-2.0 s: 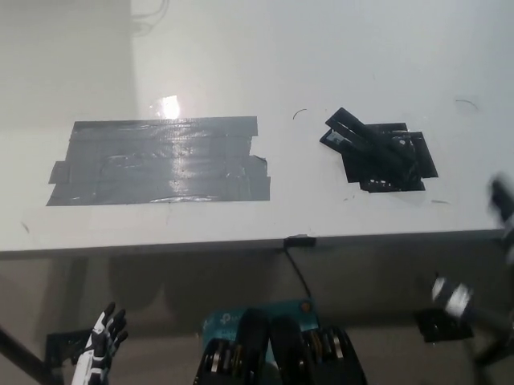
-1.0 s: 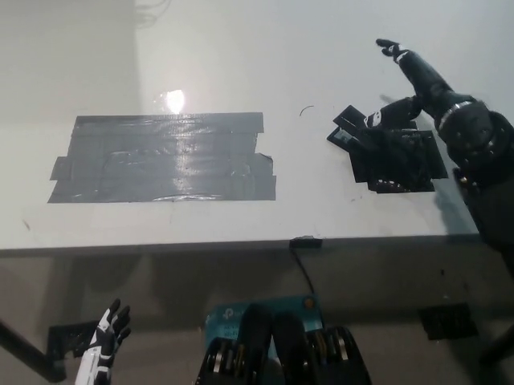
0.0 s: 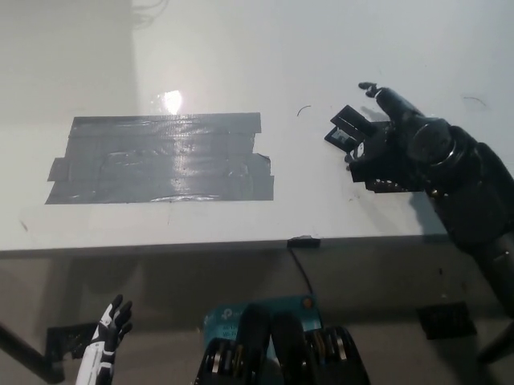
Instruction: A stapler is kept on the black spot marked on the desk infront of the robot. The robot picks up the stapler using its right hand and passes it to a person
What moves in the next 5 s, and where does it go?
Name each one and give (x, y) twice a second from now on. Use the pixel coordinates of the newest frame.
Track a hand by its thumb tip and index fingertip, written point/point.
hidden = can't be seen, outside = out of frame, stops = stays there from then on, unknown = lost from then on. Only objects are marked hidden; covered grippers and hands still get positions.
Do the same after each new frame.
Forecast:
black stapler: (375, 148) (375, 148) (374, 149) (371, 154) (367, 159) stops
left robot hand: (121, 295)/(131, 302) (121, 292)/(133, 300) (124, 290)/(140, 302) (130, 286)/(152, 306) (132, 283)/(155, 307) (133, 278)/(156, 303) (133, 277)/(156, 304) (133, 276)/(157, 306) (133, 276)/(157, 307) (134, 274)/(158, 307) (136, 271)/(159, 306)
right robot hand: (345, 160)/(359, 85) (351, 173)/(360, 105) (353, 165)/(357, 115) (355, 152)/(355, 113) (357, 143)/(360, 125) (349, 145)/(356, 115) (334, 153)/(345, 68) (331, 153)/(345, 62) (348, 171)/(373, 87) (328, 173)/(349, 101) (329, 168)/(336, 115)

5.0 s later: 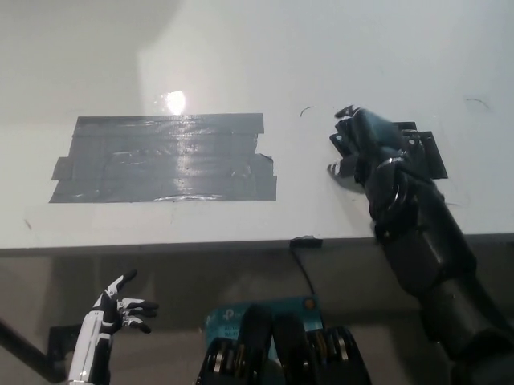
black stapler: (368, 161) (373, 163) (377, 161) (387, 158) (392, 155) (374, 139) (341, 55) (290, 9) (290, 5) (282, 11) (261, 16)
left robot hand: (136, 271)/(159, 306) (136, 265)/(158, 301) (133, 262)/(158, 301) (133, 265)/(158, 309) (134, 265)/(158, 311) (135, 265)/(159, 304) (137, 265)/(160, 306) (139, 262)/(162, 301) (141, 258)/(163, 298) (142, 253)/(164, 296) (143, 253)/(165, 297)
right robot hand: (329, 168)/(336, 115) (343, 156)/(365, 99) (348, 150)/(373, 115) (365, 141)/(394, 119) (377, 134)/(403, 115) (367, 117)/(394, 99) (337, 28)/(356, 21) outside outside outside outside
human hand: outside outside outside outside (267, 2)/(259, 20) (343, 40)/(318, 87) (359, 55)/(342, 107) (346, 47)/(328, 96) (334, 31)/(324, 74) (309, 18)/(312, 51) (281, 34)/(276, 56)

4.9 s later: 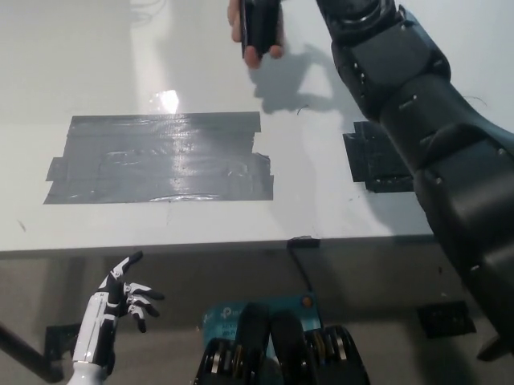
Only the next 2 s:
left robot hand: (142, 253)/(165, 298) (145, 253)/(167, 296) (138, 253)/(162, 276) (140, 268)/(160, 285) (143, 300)/(161, 318)
right robot hand: outside (268, 30)/(309, 0) (322, 49)/(356, 16) (390, 185)/(402, 107) (417, 315)/(424, 225)

